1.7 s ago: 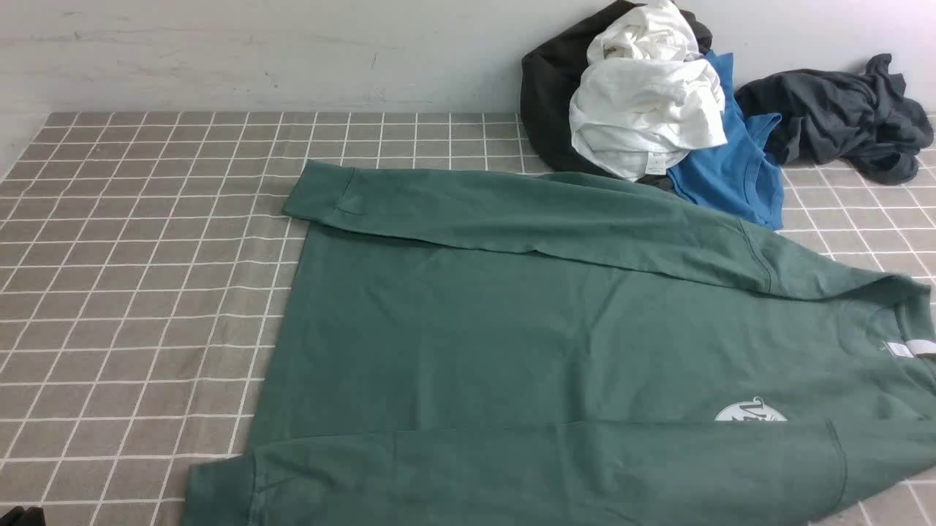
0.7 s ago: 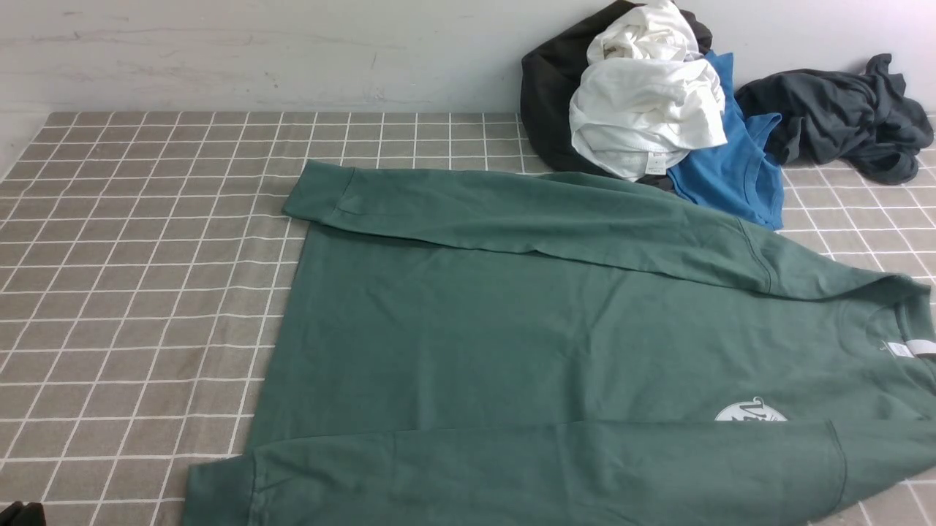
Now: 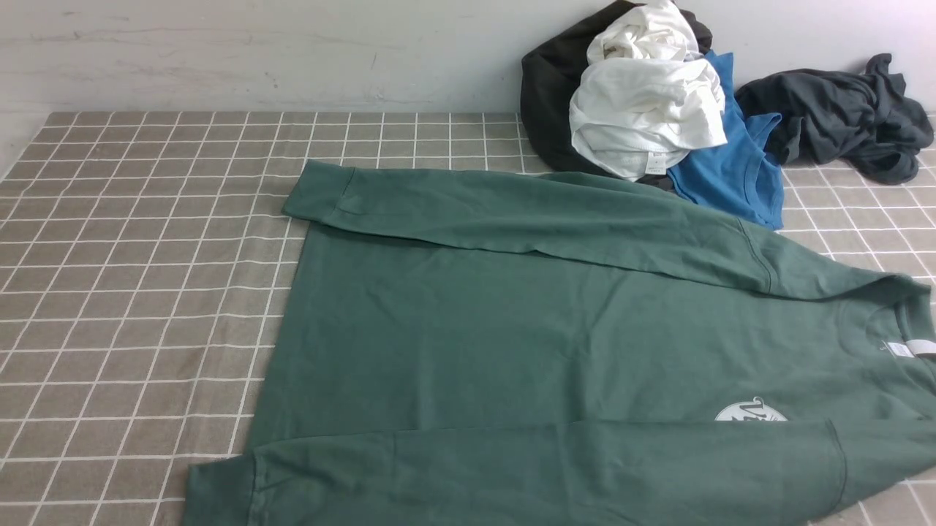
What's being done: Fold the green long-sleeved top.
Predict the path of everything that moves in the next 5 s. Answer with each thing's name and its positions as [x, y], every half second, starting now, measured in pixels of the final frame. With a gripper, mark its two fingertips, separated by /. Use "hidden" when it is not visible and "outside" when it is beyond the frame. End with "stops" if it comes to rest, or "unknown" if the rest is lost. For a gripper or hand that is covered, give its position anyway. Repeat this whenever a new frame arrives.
robot's left gripper: outside outside [123, 418]/[131, 418] [181, 486]/[223, 487] [235, 406]/[237, 406] [271, 217]/[272, 218] [280, 187]/[316, 189] [297, 206]/[305, 206] [281, 165]/[282, 165] [263, 305]/[264, 306] [254, 290]/[255, 290]
robot's right gripper: outside outside outside [803, 424]/[803, 424] [805, 399]/[805, 399] [817, 344]/[817, 344] [820, 345]/[820, 345] [826, 342]/[826, 342] [826, 342]/[826, 342] [822, 355]/[822, 355] [809, 347]/[812, 346]

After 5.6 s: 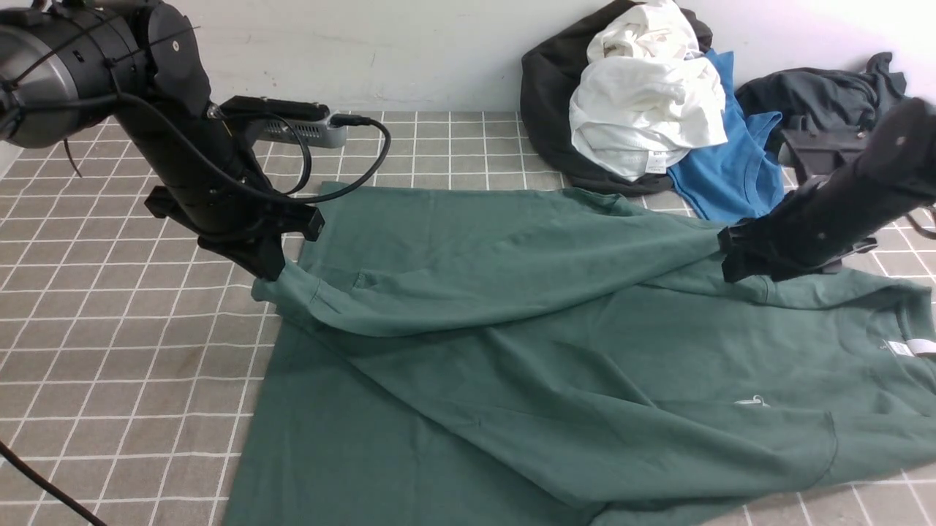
green long-sleeved top: [556, 365] [556, 365] [556, 365] [556, 365] [556, 365] [556, 365] [556, 365] [551, 370] [534, 383] [526, 377] [527, 356]
robot's left gripper: [273, 269]/[275, 270] [274, 266]/[276, 267] [273, 296]/[278, 297] [243, 260]/[285, 270] [287, 510]/outside outside outside outside [123, 484]/[124, 487] [139, 484]/[140, 487] [121, 402]/[124, 404]
robot's right gripper: [729, 276]/[769, 275] [760, 284]/[762, 283] [805, 254]/[807, 253] [850, 191]/[861, 189] [731, 321]/[741, 314] [683, 378]/[691, 369] [679, 377]/[687, 369] [685, 375]/[692, 365] [780, 500]/[792, 465] outside/[824, 489] [854, 452]/[855, 451]

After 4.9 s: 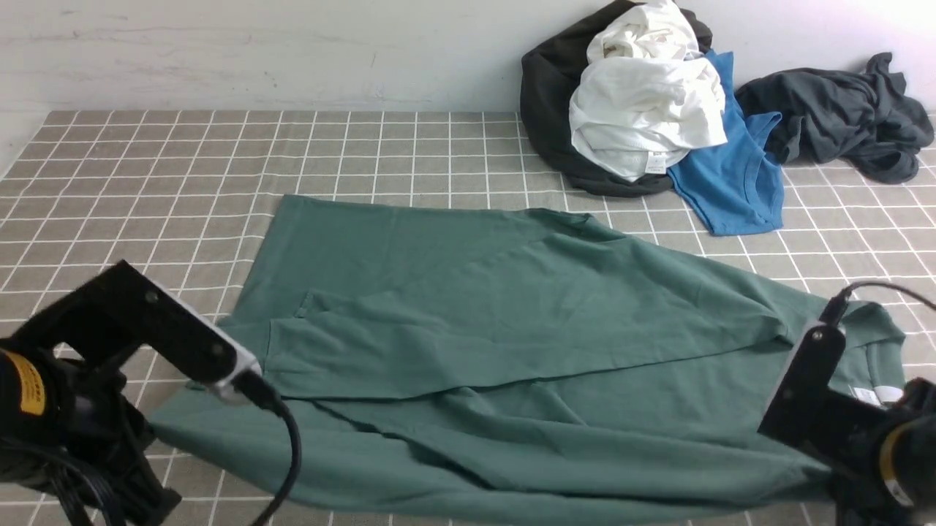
green long-sleeved top: [524, 368] [538, 307] [548, 283] [552, 284] [547, 282] [546, 282] [543, 280] [541, 279] [541, 279] [540, 281] [535, 286]
robot's left gripper: [128, 443]/[131, 445] [193, 198]/[195, 199] [275, 188]/[285, 191] [261, 156]/[300, 165] [395, 196]/[396, 196] [398, 265]/[398, 265] [286, 190]/[286, 190] [346, 204]/[346, 204] [392, 183]/[392, 183] [305, 262]/[305, 262] [231, 307]/[231, 307]
robot's right gripper: [848, 487]/[848, 486] [797, 243]/[798, 242] [750, 239]/[756, 234] [688, 202]/[707, 195] [598, 219]/[598, 219] [618, 238]/[618, 238] [675, 296]/[675, 296] [791, 262]/[792, 262] [721, 237]/[722, 237] [759, 351]/[760, 350] [857, 314]/[864, 313]

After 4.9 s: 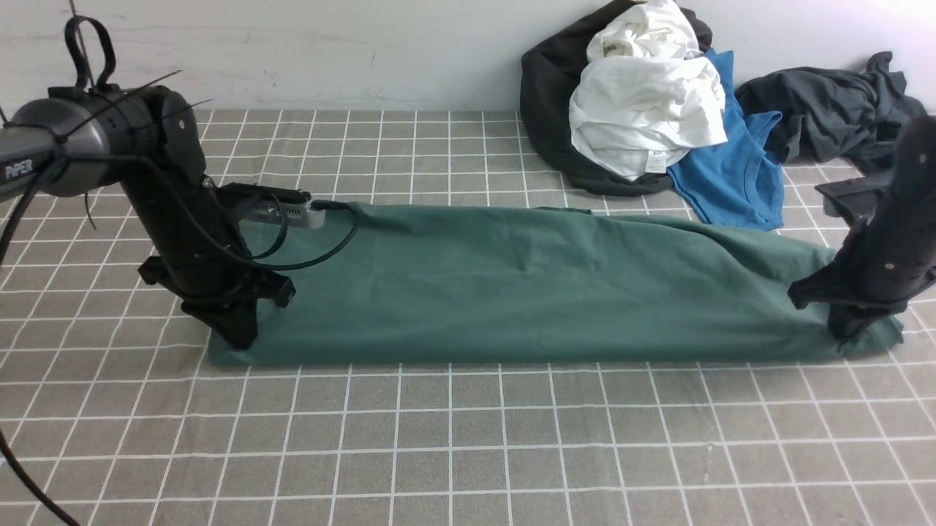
green long-sleeved top: [535, 286] [535, 286] [577, 286] [596, 285] [506, 284] [491, 290] stops
robot's left gripper: [245, 340]/[245, 340] [156, 122]/[156, 122] outside [84, 420]/[84, 420] [117, 419]/[117, 419] [128, 433]/[128, 433] [161, 393]/[161, 393] [133, 415]/[133, 415] [117, 416]/[117, 416] stops
robot's right gripper: [839, 332]/[840, 331] [850, 304]/[903, 300] [894, 313]/[900, 312] [822, 149]/[828, 149] [409, 219]/[415, 218] [368, 202]/[400, 190] [334, 299]/[335, 298] [398, 155]/[398, 155] [724, 126]/[724, 126] [813, 378]/[813, 378] outside

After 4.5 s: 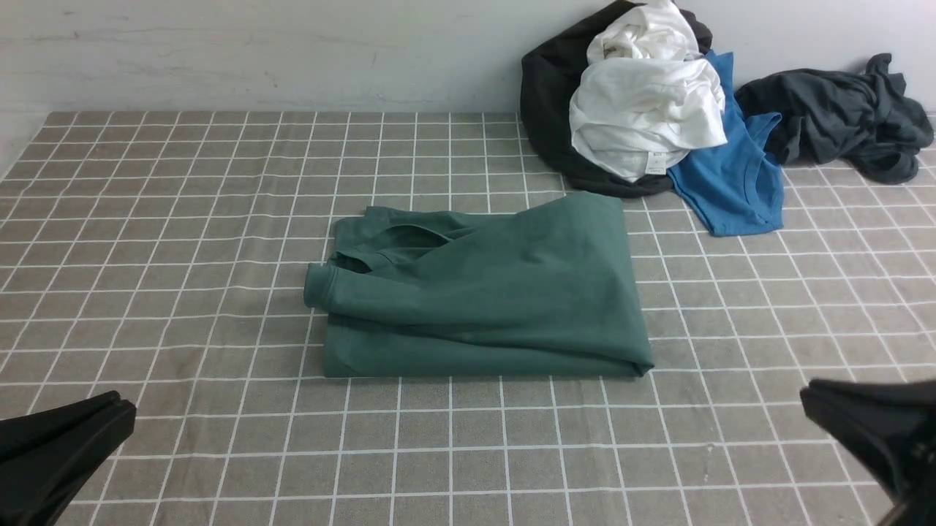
robot's left gripper: [117, 416]/[117, 416] [117, 416]/[117, 416] [117, 415]/[117, 415] [116, 414]/[116, 414] [116, 414]/[117, 414] [116, 414]/[117, 414] [135, 470]/[135, 470] [8, 449]/[8, 449] outside stops
robot's right gripper: [815, 389]/[815, 389] outside outside outside outside stops

